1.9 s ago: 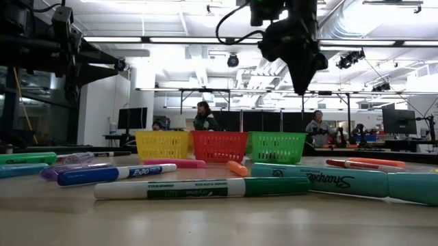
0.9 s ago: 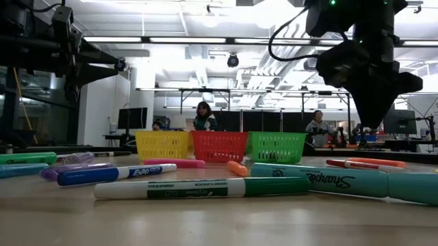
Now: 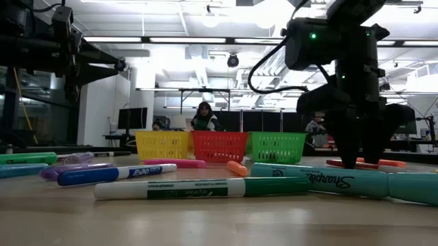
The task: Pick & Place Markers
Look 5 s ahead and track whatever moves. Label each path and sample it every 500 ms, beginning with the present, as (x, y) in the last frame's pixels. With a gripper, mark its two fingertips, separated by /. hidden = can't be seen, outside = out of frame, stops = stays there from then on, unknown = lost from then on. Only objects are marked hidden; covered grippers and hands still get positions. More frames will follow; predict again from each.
red and white marker: (364, 166) (364, 166) (364, 166) (363, 163) (355, 142) (319, 105) (262, 79) (232, 99) (225, 121) (223, 131) (222, 141)
robot's right gripper: (351, 173)/(370, 173) (350, 180)/(364, 179) (354, 181)/(361, 180) (358, 178)/(360, 178) (345, 147)/(346, 148) (300, 98)/(301, 99) (253, 78)/(255, 80) (220, 97)/(222, 98) (221, 124)/(223, 125) (219, 130)/(222, 131) (218, 131)/(223, 133)

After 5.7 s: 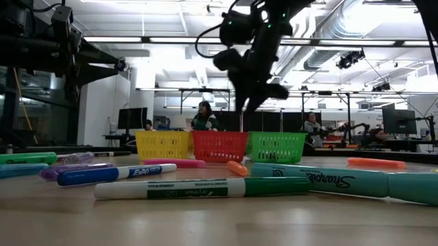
orange highlighter: (376, 163) (376, 163) (376, 163) (376, 163) (376, 163) (376, 163) (375, 163) (368, 162) (351, 151) (340, 122) (287, 78)
robot's left gripper: (119, 73)/(119, 63) (119, 73)/(119, 63) (119, 73)/(119, 63) (119, 73)/(119, 63) (119, 73)/(119, 63) (119, 73)/(119, 63) (119, 73)/(119, 63) (119, 73)/(119, 63) (119, 73)/(119, 63) (119, 68)/(119, 58) (124, 52)/(122, 40)
robot's right gripper: (239, 113)/(246, 116) (288, 111)/(297, 114) (349, 137)/(358, 139) (377, 155)/(386, 154) (372, 166)/(381, 165) (379, 173)/(386, 172) (382, 173)/(383, 173) (373, 168)/(374, 168) (350, 154)/(351, 155) (350, 125)/(351, 125) (279, 80)/(280, 81)

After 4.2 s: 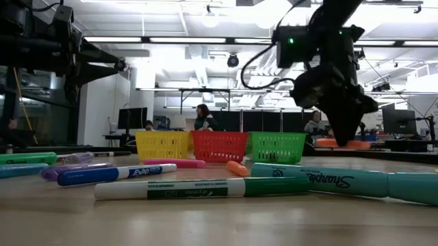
orange highlighter: (344, 144) (338, 107) (253, 59) (211, 27) (205, 18) (206, 20) (205, 18) (206, 18) (206, 18) (207, 18) (201, 33)
robot's left gripper: (119, 72)/(119, 62) (120, 63)/(119, 52) (132, 42)/(132, 30) (164, 17)/outside (193, 21)/outside (206, 24)/outside (213, 23)/outside (215, 16)/(214, 4) (215, 13)/(215, 9) stops
robot's right gripper: (343, 145)/(344, 145) (335, 108)/(337, 109) (245, 57)/(246, 59) (210, 26)/(211, 28) (204, 17)/(205, 20) (205, 19)/(205, 21) (205, 17)/(205, 19) (205, 17)/(205, 19) (205, 17)/(205, 20) (206, 19)/(207, 23) (209, 20)/(212, 34)

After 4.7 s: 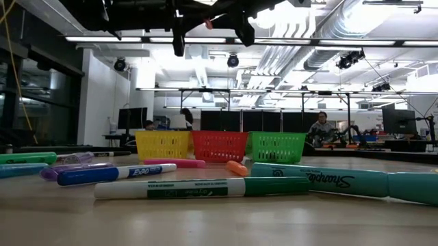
orange highlighter: (207, 18) (197, 43) (187, 68) (177, 93) (160, 121) (158, 126) (159, 136) (161, 147) (162, 154) stops
robot's left gripper: (215, 12)/(214, 8) (215, 16)/(215, 13) (210, 49)/(211, 46) (185, 96)/(187, 94) (167, 124)/(170, 122) (165, 134)/(170, 132) (166, 134)/(172, 130) (186, 110)/(195, 103) (191, 74)/(197, 66) (179, 64)/(185, 56) (173, 51)/(177, 42)
robot's right gripper: (206, 17)/(208, 25) (216, 28)/(220, 43) (261, 45)/(266, 53) (280, 55)/(285, 59) (280, 55)/(286, 59) (279, 55)/(286, 59) (279, 55)/(286, 59) (283, 57)/(289, 61) (287, 69)/(293, 73) (300, 92)/(311, 100) (315, 85)/(333, 95)

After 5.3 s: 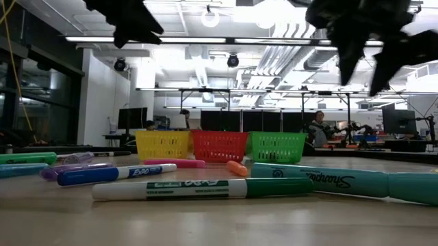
yellow highlighter: (437, 172) (437, 172) (437, 172) hidden hidden (437, 173) (420, 155) (384, 116) (325, 68) (289, 40) (253, 18)
robot's left gripper: (160, 42)/(162, 32) (141, 32)/(141, 20) (139, 34)/(138, 22) (137, 36)/(136, 24) (137, 36)/(136, 25) (137, 37)/(136, 25) (137, 36)/(136, 24) (139, 33)/(139, 21) (158, 20)/(158, 7) (194, 7)/outside (219, 5)/outside
robot's right gripper: (348, 86)/(373, 95) (432, 118)/outside outside outside outside outside outside (381, 116)/(384, 116) (317, 70)/(318, 71) (289, 44)/(290, 45) (253, 22)/(253, 23)

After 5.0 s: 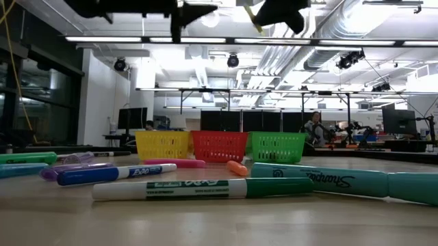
yellow highlighter: (253, 18) (245, 10) (244, 7) (245, 8) (245, 8) (245, 8) (246, 10) (235, 42) (206, 73) (181, 90) (178, 118)
robot's left gripper: (219, 5)/outside (238, 5)/outside outside (254, 3)/outside (254, 4)/(255, 1) (253, 4)/(254, 1) (253, 7)/(254, 4) (242, 40)/(244, 38) (211, 78)/(213, 77) (186, 97)/(188, 96) (180, 131)/(182, 130)
robot's right gripper: (253, 22)/(253, 23) (244, 9)/(244, 11) (244, 6)/(244, 7) (244, 6)/(244, 8) (245, 8)/(244, 11) (245, 9)/(244, 13) (251, 14)/(251, 24) (295, 38)/(297, 44) (316, 43)/(318, 48) stops

